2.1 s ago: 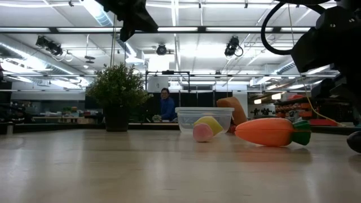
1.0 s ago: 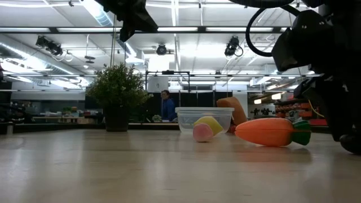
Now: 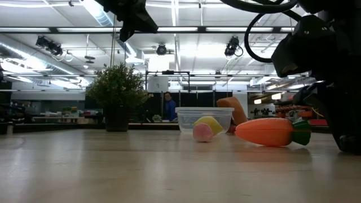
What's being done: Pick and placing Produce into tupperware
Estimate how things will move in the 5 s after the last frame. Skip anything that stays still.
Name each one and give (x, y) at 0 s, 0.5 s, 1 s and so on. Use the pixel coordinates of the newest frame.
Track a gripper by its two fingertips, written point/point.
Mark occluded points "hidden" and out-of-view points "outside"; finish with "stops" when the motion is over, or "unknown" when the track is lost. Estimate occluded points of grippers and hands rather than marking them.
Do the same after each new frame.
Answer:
dark avocado: (356, 143) (356, 132) (296, 100) (239, 73) (211, 78) (208, 97) (210, 108) (209, 113) (209, 118) (210, 119) hidden
robot's right gripper: outside/(349, 151) outside/(355, 139) (312, 82)/(307, 87) (235, 76)/(236, 79) (204, 80)/(206, 82) (205, 101)/(208, 103) (210, 117)/(213, 117) (212, 121)/(215, 122) (215, 122)/(218, 122) (217, 122)/(220, 122) (214, 120)/(218, 120)

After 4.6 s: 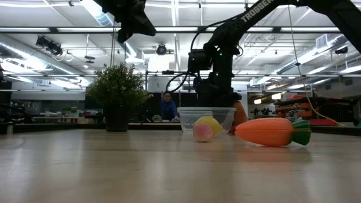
robot's right gripper: (217, 122)/(221, 122) (213, 118)/(216, 118) (220, 93)/(223, 93) (246, 75)/(250, 76) (253, 105)/(258, 107) (244, 112)/(253, 111) (237, 122)/(247, 120) (230, 125)/(241, 123) (231, 126)/(243, 123) (231, 136)/(243, 134) (228, 133)/(241, 132)

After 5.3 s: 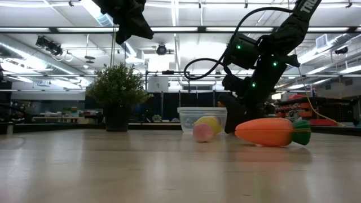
small red fruit: hidden hidden hidden hidden (221, 117) (213, 99) (209, 89) (206, 92) (205, 101) (210, 111) (212, 115)
robot's right gripper: (227, 132)/(238, 131) (229, 132)/(237, 132) (230, 132)/(235, 132) (227, 130)/(231, 129) (215, 117)/(218, 117) (198, 88)/(201, 88) (208, 92)/(211, 93) (202, 92)/(205, 94) (208, 100)/(210, 102) (211, 115)/(213, 115) (213, 119)/(215, 119)

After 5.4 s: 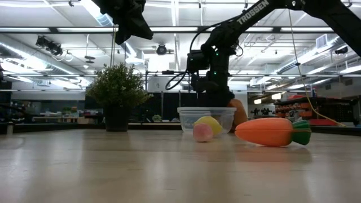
robot's left gripper: (152, 39)/(153, 36) (152, 39)/(153, 36) (152, 39)/(153, 36) (152, 39)/(153, 36) (152, 39)/(153, 36) (152, 39)/(153, 36) (150, 40)/(151, 38) (147, 42)/(148, 40) stops
robot's right gripper: (214, 119)/(216, 119) (215, 119)/(218, 119) (211, 105)/(214, 106) (234, 75)/(236, 78) (287, 68)/(290, 73) (302, 82)/(295, 92) (307, 107)/(286, 116) (289, 116)/(274, 123) (284, 133)/(272, 136) (279, 134)/(270, 137) (278, 134)/(271, 136)

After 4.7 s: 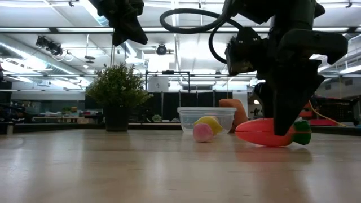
orange toy carrot: (273, 132) (273, 132) (253, 116) (232, 101) (212, 85) (207, 87) (203, 92) (199, 99) (203, 104) (204, 111) (205, 115)
robot's right gripper: (278, 134)/(270, 137) (278, 134)/(271, 136) (278, 130)/(271, 133) (237, 92)/(235, 96) (213, 86)/(215, 88) (205, 88)/(209, 90) (201, 96)/(207, 98) (194, 99)/(201, 101) (197, 105)/(205, 107) (198, 113)/(207, 115) (199, 116)/(208, 117)

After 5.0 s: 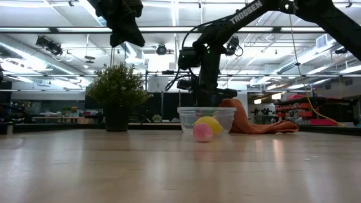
robot's right gripper: (199, 116)/(208, 117) (199, 117)/(208, 118) (199, 117)/(208, 119) (197, 124)/(206, 125) (197, 124)/(208, 125) (195, 115)/(207, 117) (193, 71)/(202, 77) (216, 82)/(217, 85) (213, 106)/(210, 107) (211, 120)/(206, 120) (210, 134)/(206, 133)

